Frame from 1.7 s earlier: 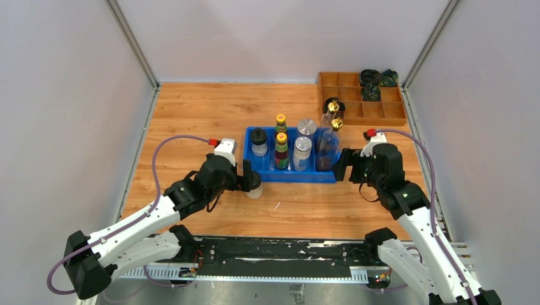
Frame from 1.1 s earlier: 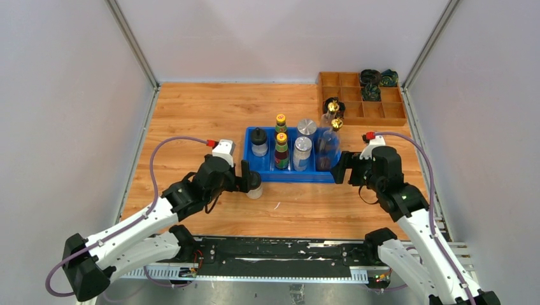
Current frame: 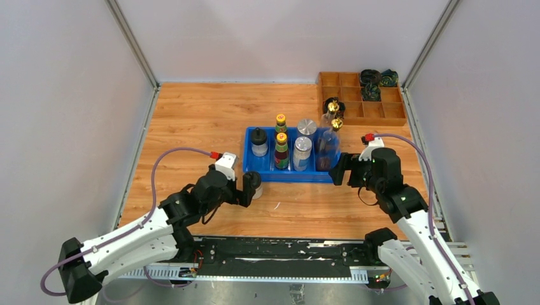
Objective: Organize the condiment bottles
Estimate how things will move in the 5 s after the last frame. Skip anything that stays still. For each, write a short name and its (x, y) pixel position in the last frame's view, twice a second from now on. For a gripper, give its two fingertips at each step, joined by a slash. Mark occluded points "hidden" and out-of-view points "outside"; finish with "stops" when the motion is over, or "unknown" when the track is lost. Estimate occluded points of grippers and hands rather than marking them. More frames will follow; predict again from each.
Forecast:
robot's left gripper: (233, 182)/(255, 190) (241, 177)/(263, 187) (243, 175)/(265, 185) (242, 181)/(262, 189) (243, 184)/(259, 190) (249, 158)/(266, 165) (252, 154)/(269, 161) (252, 153)/(268, 159) (252, 158)/(268, 164) (249, 157)/(270, 164) (236, 154)/(258, 160)
robot's right gripper: (330, 171)/(352, 170) (330, 171)/(352, 170) (330, 172)/(352, 171) (330, 174)/(352, 173) (330, 175)/(352, 174) (330, 175)/(353, 173) (331, 175)/(353, 174) (331, 175)/(353, 174) (332, 174)/(355, 175) (334, 175)/(352, 177) (338, 180)/(345, 181)

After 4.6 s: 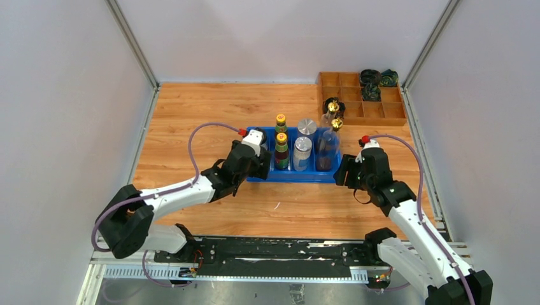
black-lidded shaker: hidden hidden (259, 158) (262, 161) (269, 174) (280, 183) (292, 183) stops
black-lidded shaker: (259, 142) (259, 142) (259, 142) (259, 146) (260, 159) (263, 172) (269, 182) stops
yellow-capped sauce bottle: (281, 133) (281, 133) (281, 133) (280, 135) (277, 143) (272, 151) (267, 158) stops
yellow-capped sauce bottle: (282, 152) (282, 152) (282, 152) (283, 153) (287, 159) (290, 162) (290, 160) stops
wide silver-lidded jar: (305, 135) (305, 135) (305, 135) (304, 135) (298, 136) (288, 137) (272, 137) (268, 137) stops
slim silver-lidded jar: (302, 153) (302, 153) (302, 153) (303, 153) (304, 153) (301, 150) (291, 143) (288, 142) stops
gold-spouted glass bottle: (327, 130) (327, 130) (327, 130) (324, 128) (316, 122) (300, 115) (274, 111) (270, 111) stops
gold-spouted glass bottle: (328, 147) (328, 147) (328, 147) (328, 144) (326, 136) (316, 126) (292, 113) (289, 112) stops
robot's left gripper: (248, 156)/(268, 163) (230, 154)/(253, 159) (212, 148)/(235, 147) (235, 119)/(253, 116) (241, 136)/(257, 132) (240, 165)/(257, 163) (237, 171)/(255, 169) (237, 149)/(256, 147) (236, 139)/(254, 137) (231, 140)/(252, 138) (223, 145)/(247, 147)
robot's right gripper: (336, 175)/(350, 176) (336, 181)/(344, 183) (334, 182)/(341, 184) (333, 182)/(340, 184) (332, 180)/(339, 181) (322, 164)/(332, 167) (307, 154)/(318, 156) (306, 150)/(317, 152) (304, 143)/(315, 144) (309, 144)/(323, 146) (322, 153)/(343, 152)

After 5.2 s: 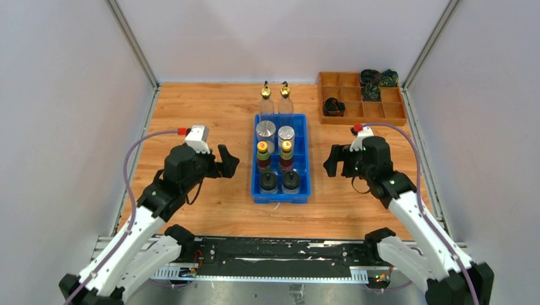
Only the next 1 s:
robot's left gripper: (215, 156)/(238, 158) (204, 158)/(227, 159) (194, 144)/(220, 143)
robot's right gripper: (324, 164)/(347, 161) (328, 167)/(352, 164) (331, 155)/(356, 152)

